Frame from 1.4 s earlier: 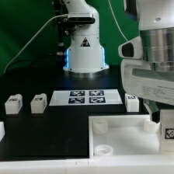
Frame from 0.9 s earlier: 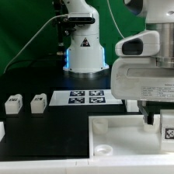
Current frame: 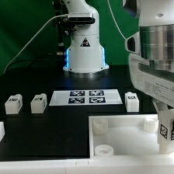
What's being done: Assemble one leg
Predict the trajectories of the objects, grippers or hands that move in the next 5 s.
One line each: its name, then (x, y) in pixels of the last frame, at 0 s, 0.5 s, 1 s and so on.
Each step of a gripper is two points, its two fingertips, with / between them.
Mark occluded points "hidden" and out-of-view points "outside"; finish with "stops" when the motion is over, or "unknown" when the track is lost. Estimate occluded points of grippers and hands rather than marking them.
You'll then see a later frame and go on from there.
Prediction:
gripper: (166, 123)/outside outside (164, 123)/outside (155, 126)/outside (167, 128)/outside (172, 127)/outside (172, 127)/outside (158, 122)/outside (153, 126)/outside (164, 127)/outside (168, 126)/outside

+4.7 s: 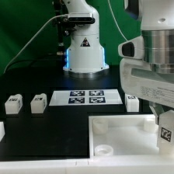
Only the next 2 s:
gripper: (165, 126)/outside (171, 126)/outside (172, 126)/(171, 134) (172, 122)/(171, 140) (167, 114)/outside

